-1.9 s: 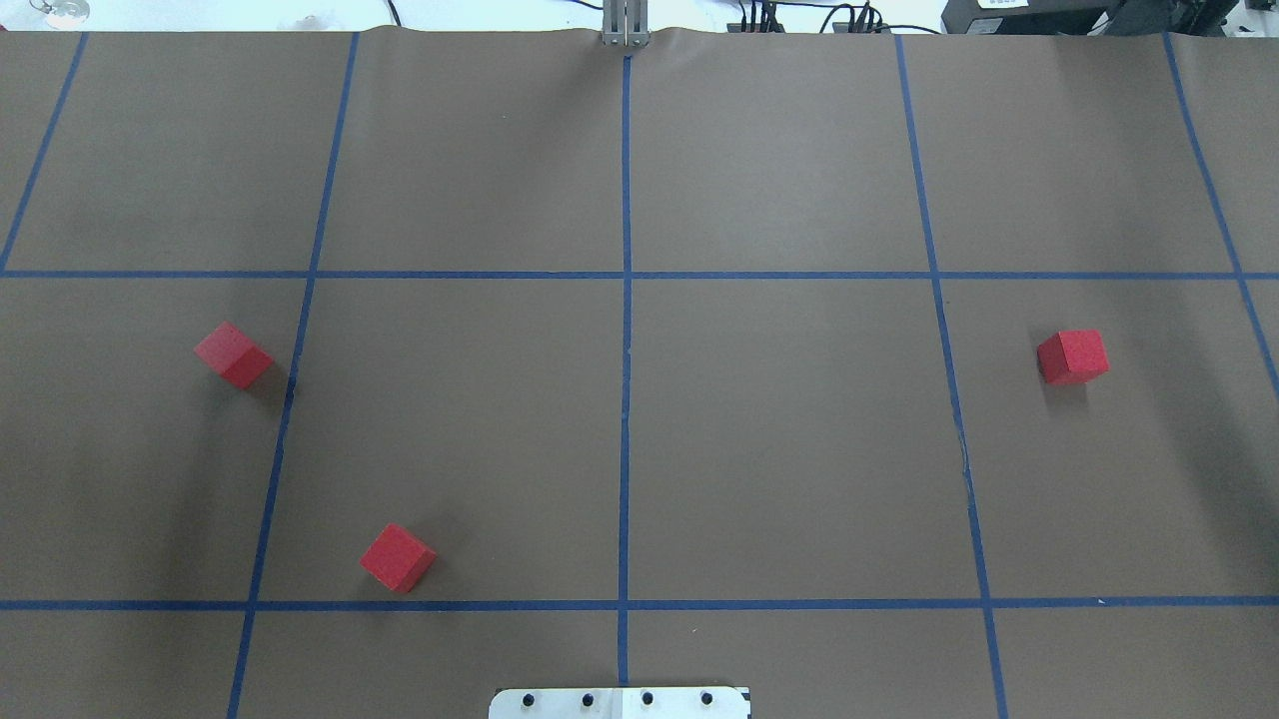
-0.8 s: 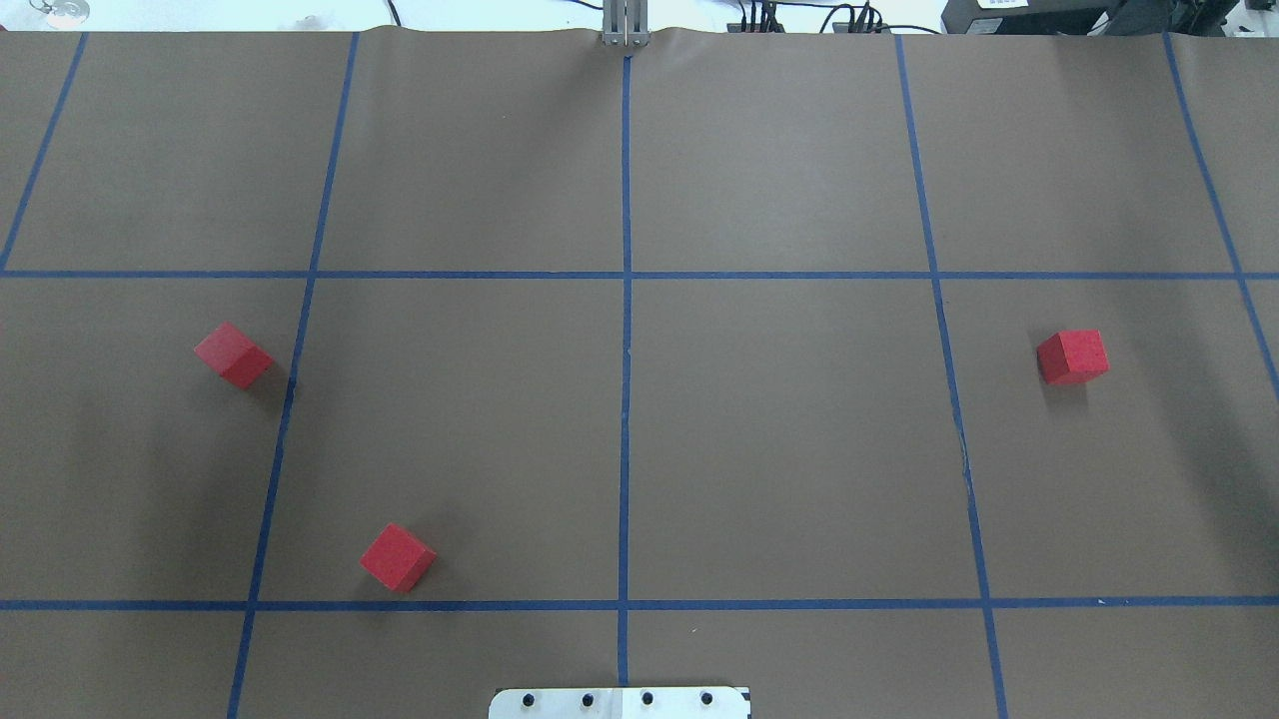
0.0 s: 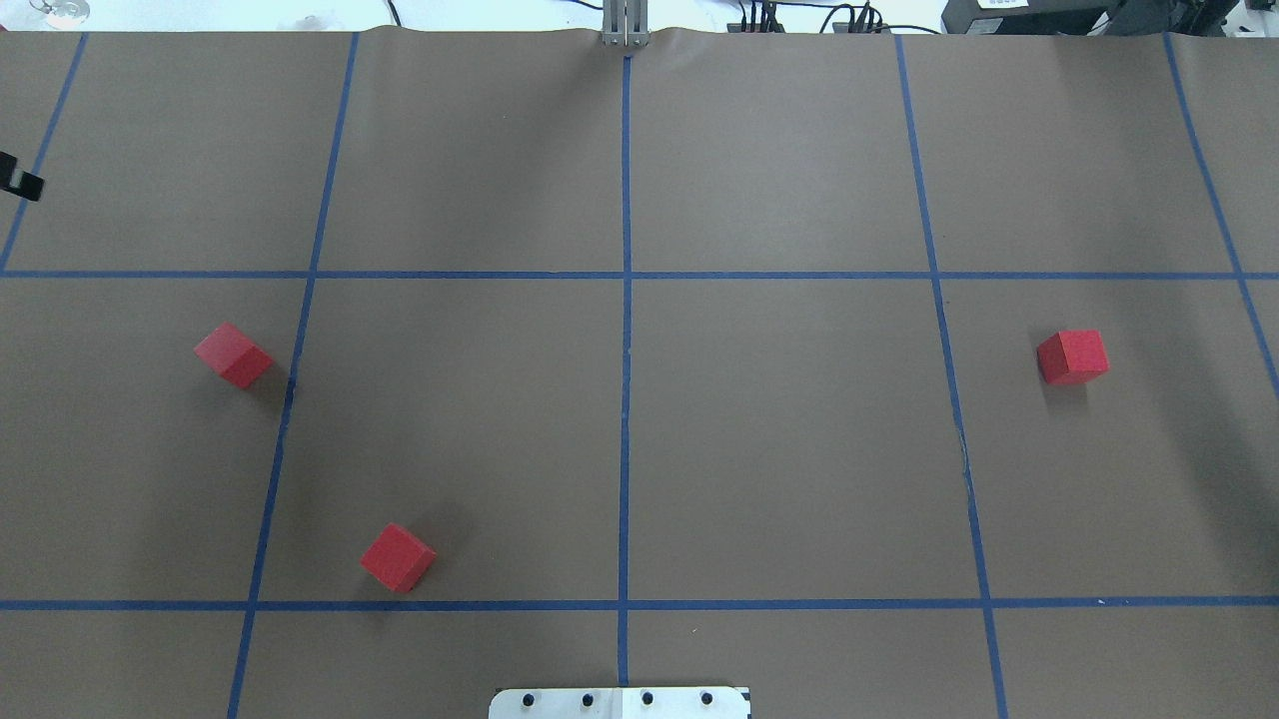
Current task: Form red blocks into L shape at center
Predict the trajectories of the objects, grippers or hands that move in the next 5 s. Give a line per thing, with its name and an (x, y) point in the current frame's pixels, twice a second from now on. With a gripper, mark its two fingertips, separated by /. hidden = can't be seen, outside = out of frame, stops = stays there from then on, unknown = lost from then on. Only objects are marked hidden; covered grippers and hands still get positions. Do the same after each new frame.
robot's left gripper: (10, 201)/(88, 208) (171, 319)/(253, 304) (235, 415)/(315, 377) (304, 492)/(378, 439) (330, 548)/(401, 492) (342, 561)/(412, 506) (353, 560)/(422, 505) (370, 557)/(437, 503) (367, 558)/(434, 505) (347, 557)/(415, 503) (330, 563)/(403, 507)

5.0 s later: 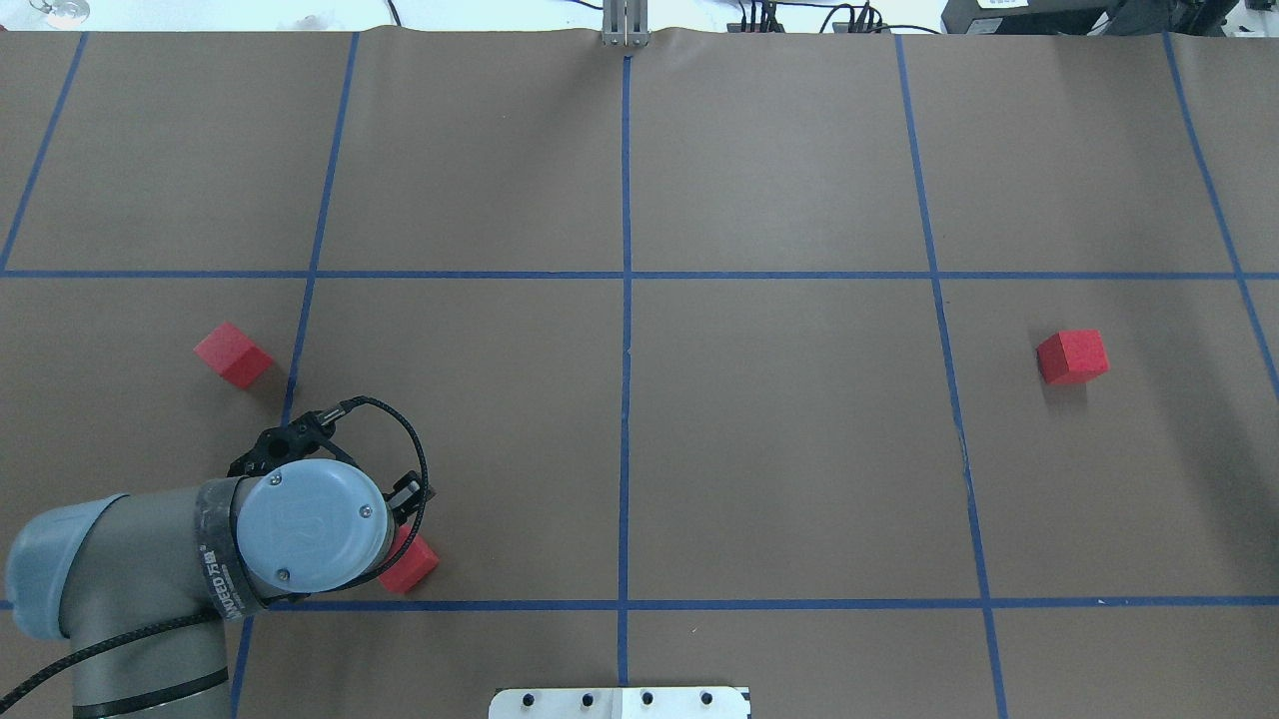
red block: (402, 561) (404, 561) (406, 561) (405, 560) (404, 558) (407, 551) (439, 497) (480, 445) hidden hidden hidden
robot's left gripper: (330, 563)/(403, 507) (337, 569)/(409, 513) (345, 573)/(416, 518) (352, 578)/(421, 525) (365, 572)/(419, 531) (377, 553)/(419, 520) (405, 493)/(450, 466) (498, 399)/(546, 388) (561, 332)/(607, 329) (611, 300)/(656, 299) (610, 290)/(654, 291)

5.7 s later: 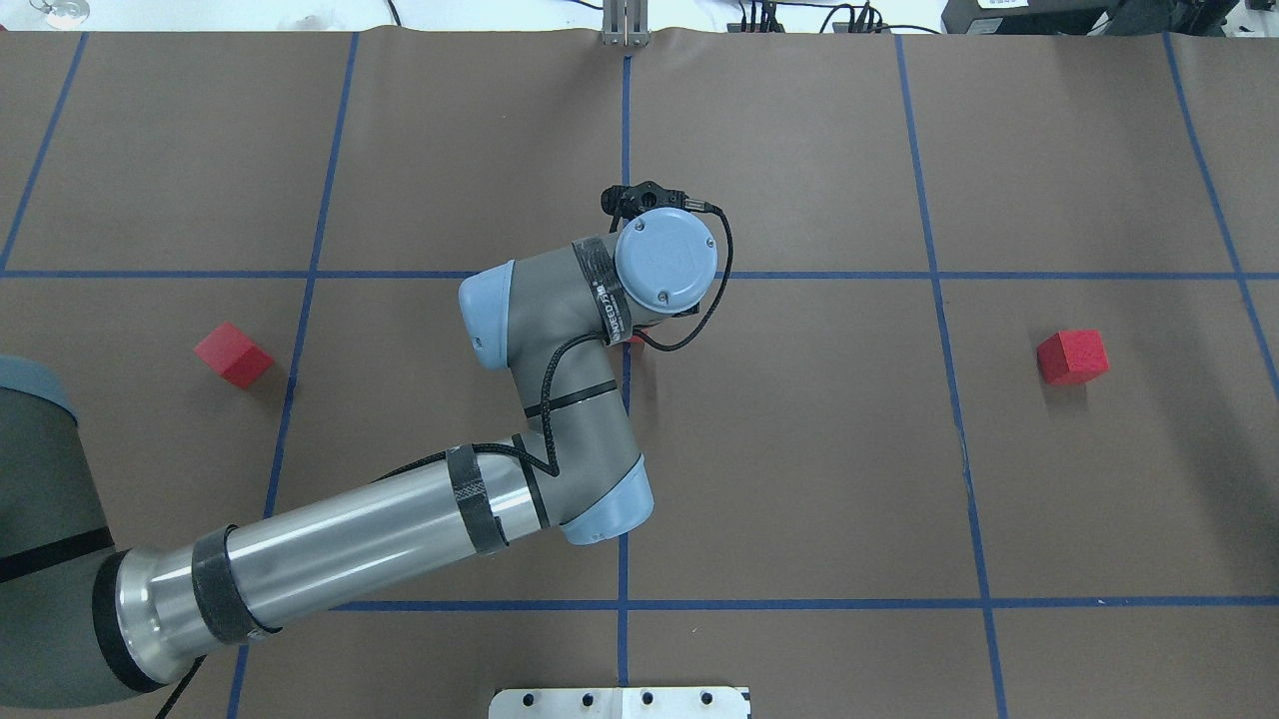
red block: (1071, 357) (1071, 357) (1071, 357) (1071, 357) (1071, 357) (1071, 357) (1071, 357) (1071, 357) (1057, 349) (947, 288) (727, 327)
robot's left gripper: (603, 304)/(645, 307) (602, 307)/(644, 310) (583, 290)/(654, 293) (519, 202)/(596, 195) (359, 159)/(438, 146) (312, 154)/(392, 143) (310, 151)/(391, 140) (311, 150)/(391, 138) (309, 148)/(390, 136) (212, 161)/(294, 157) (87, 182)/(169, 183)
robot's right gripper: outside outside outside outside (1136, 270)/(1206, 263) (1069, 319)/(1135, 310) (1049, 358)/(1114, 346) (1050, 363)/(1112, 353) (1047, 355)/(1085, 350) (933, 286)/(973, 280) (711, 323)/(757, 318)

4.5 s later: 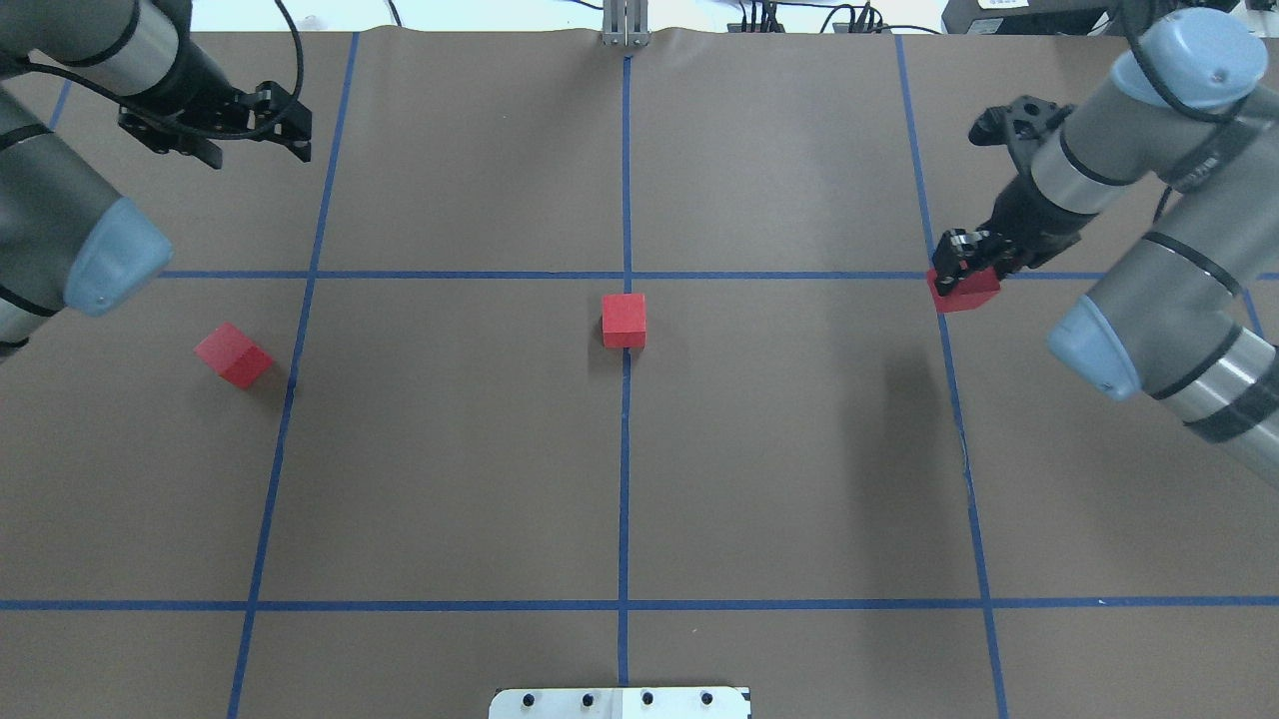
red block: (963, 286) (743, 324) (618, 380) (600, 385) (608, 379) (613, 370) (620, 357) stops
robot's left gripper: (224, 160)/(306, 154) (91, 180)/(173, 182) (64, 192)/(147, 193) stops
robot's right gripper: (946, 291)/(986, 285) (726, 315)/(771, 310) (592, 382)/(638, 377) (579, 385)/(623, 384) (592, 376)/(635, 374) (602, 359)/(645, 358) (602, 355)/(643, 354) (603, 352)/(644, 351) (604, 351)/(645, 350) (604, 347)/(655, 346) (591, 341)/(662, 340)

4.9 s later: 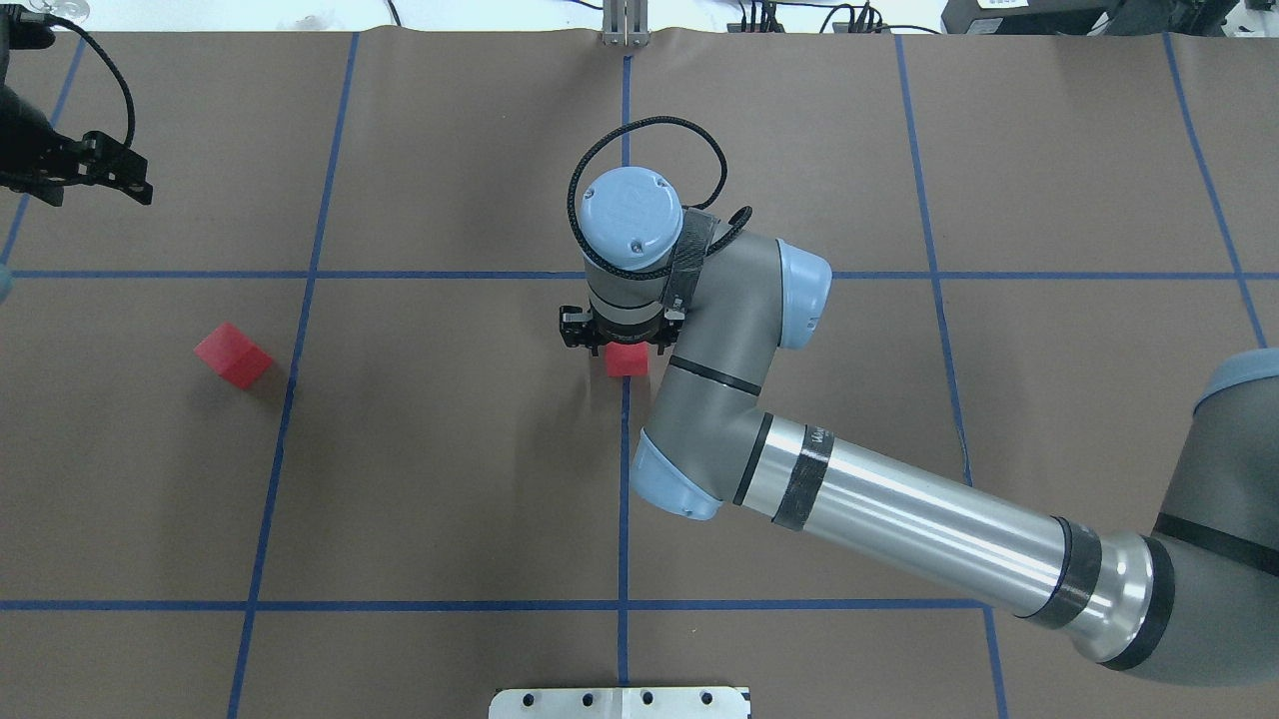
robot's left gripper: (62, 197)/(145, 197) (53, 207)/(136, 205) (88, 262)/(165, 251) (154, 305)/(229, 295) (142, 330)/(216, 300) (163, 337)/(231, 293) (195, 354)/(262, 311) (187, 363)/(255, 322) stops
robot's right gripper: (596, 344)/(659, 343) (588, 308)/(663, 309) (648, 239)/(727, 243) (735, 199)/(814, 197) (754, 198)/(832, 194) (757, 199)/(834, 196) (761, 201)/(838, 198) (763, 204)/(840, 200) stops

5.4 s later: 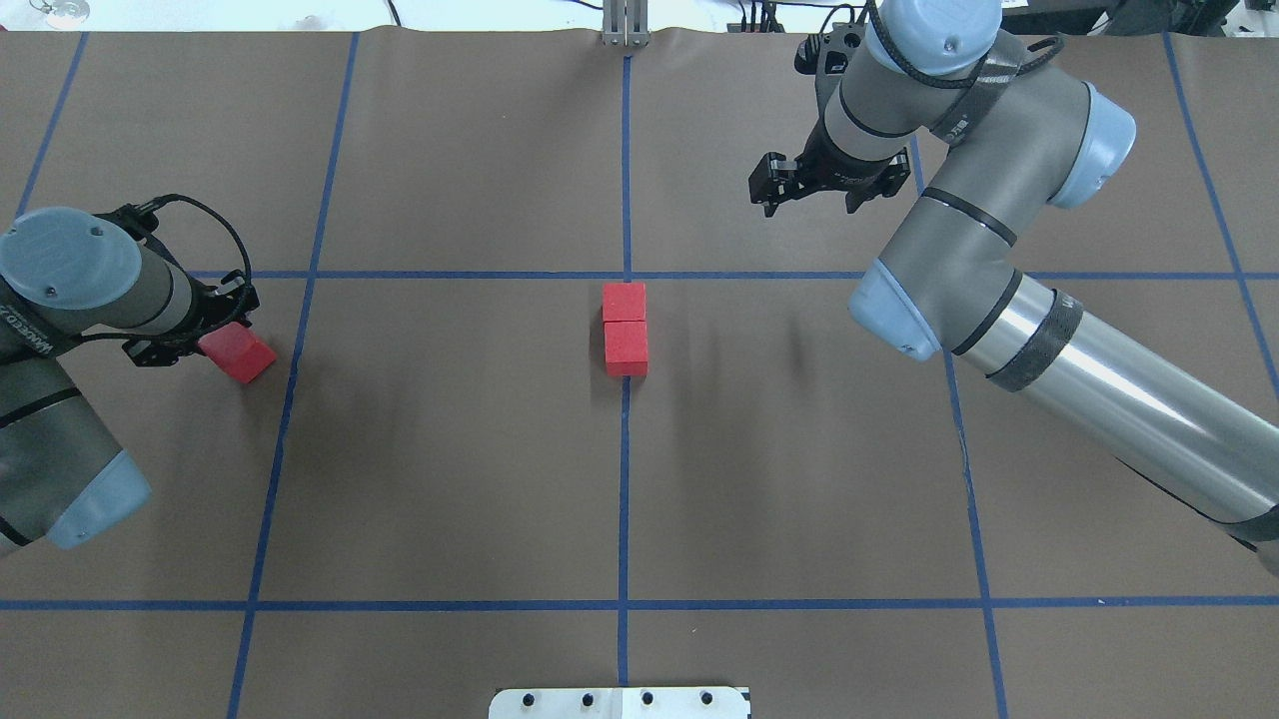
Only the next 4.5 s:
red block: (238, 352) (280, 317) (343, 279) (443, 240) (481, 241) (529, 261) (549, 276) (566, 292) (582, 306) (582, 306)
robot's left gripper: (206, 346)/(243, 321) (231, 321)/(268, 295) (295, 281)/(329, 252) (407, 250)/(429, 216) (454, 267)/(463, 231) (503, 286)/(505, 250) (534, 308)/(535, 273) (549, 322)/(551, 287) stops
robot's right gripper: (772, 208)/(847, 204) (770, 207)/(845, 203) (808, 203)/(883, 202) (849, 201)/(924, 194) stops

